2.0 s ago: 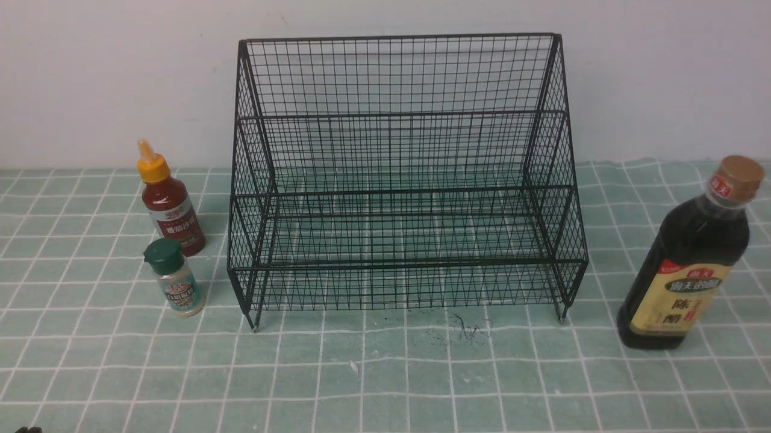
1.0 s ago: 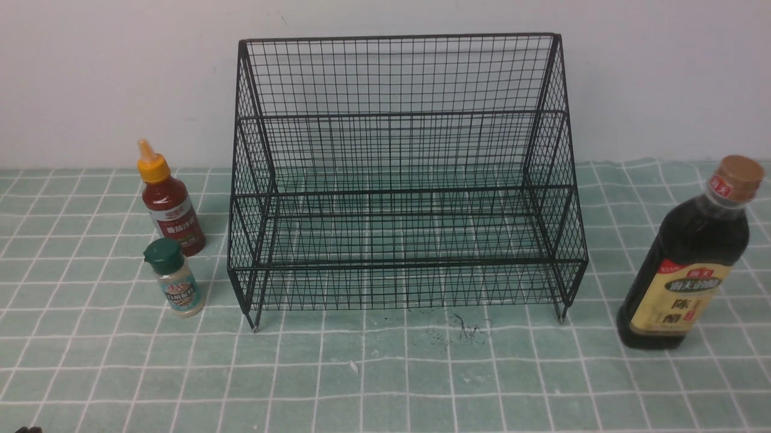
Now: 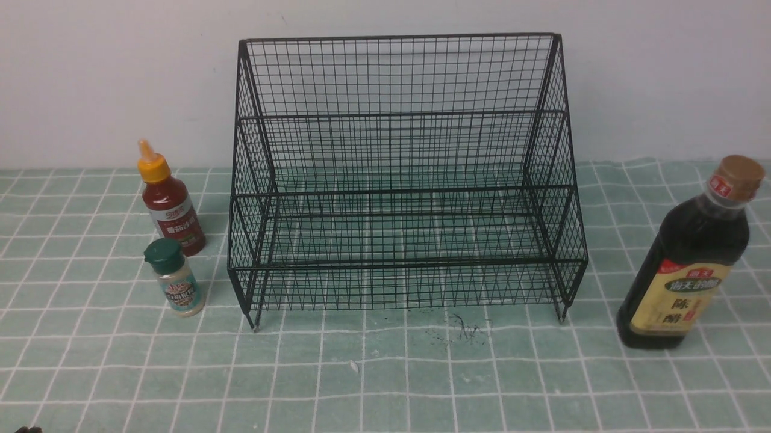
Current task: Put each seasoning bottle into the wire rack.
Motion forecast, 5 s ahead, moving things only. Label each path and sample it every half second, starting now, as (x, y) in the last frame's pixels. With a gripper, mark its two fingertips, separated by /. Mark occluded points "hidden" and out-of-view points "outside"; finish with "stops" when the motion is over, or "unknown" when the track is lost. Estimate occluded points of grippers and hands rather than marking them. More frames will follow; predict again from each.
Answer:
dark vinegar bottle: (692, 257) (692, 257) (693, 259) (693, 184) (601, 123) (550, 160) (545, 192) (535, 192) stops
robot's right gripper: outside (697, 163)/outside (706, 200)/(747, 199) outside (582, 22)/(620, 24) (560, 45)/(597, 46) (531, 113)/(565, 111) (568, 29)/(633, 28) outside outside outside

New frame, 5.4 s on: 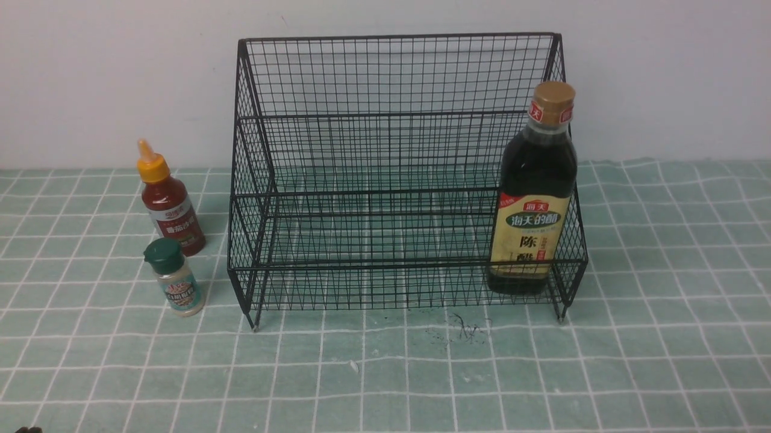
green-capped spice shaker: (175, 278) (175, 278) (175, 278) (175, 278) (175, 278) (175, 278) (175, 278) (175, 278) (203, 249) (251, 200) (280, 221)
robot's left gripper: outside outside outside outside outside (68, 286)/(68, 286) (126, 231)/(141, 230) (148, 238)/(201, 238) (121, 220)/(156, 223) (208, 150)/(248, 155) (280, 200)/(312, 206)

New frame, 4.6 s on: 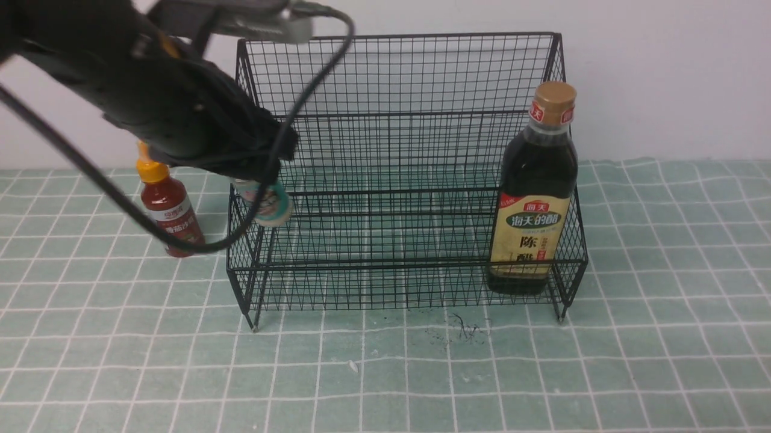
green-capped spice shaker: (260, 190) (281, 226) (288, 254) stops
red sauce bottle with orange cap: (171, 206) (171, 206) (171, 206) (171, 206) (171, 206) (171, 206) (118, 194) (190, 32) (250, 99) (310, 166) (318, 181)
robot's left gripper: (241, 152)/(278, 157) (283, 209)/(315, 215) (282, 235)/(324, 243) (132, 57)/(135, 58) (92, 118)/(125, 121) (136, 147)/(183, 148) (105, 141)/(134, 142) outside (293, 61)/(322, 67) (312, 111)/(338, 117) (323, 135)/(348, 140)

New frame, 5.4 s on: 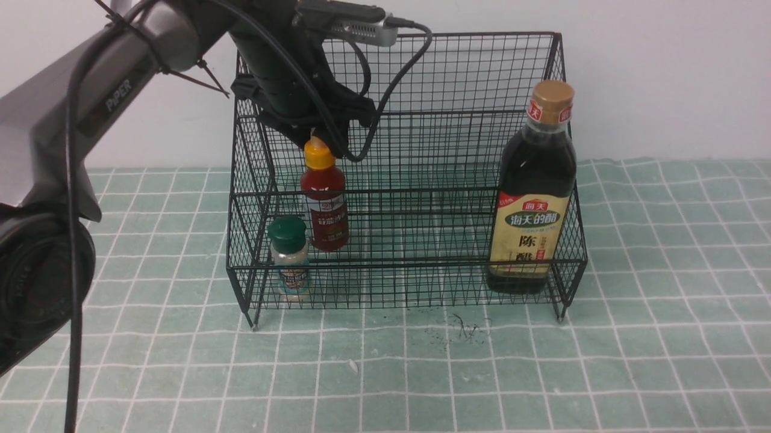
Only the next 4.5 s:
robot's left gripper: (324, 133)/(353, 138) (294, 51)/(320, 56) outside outside outside outside outside stops

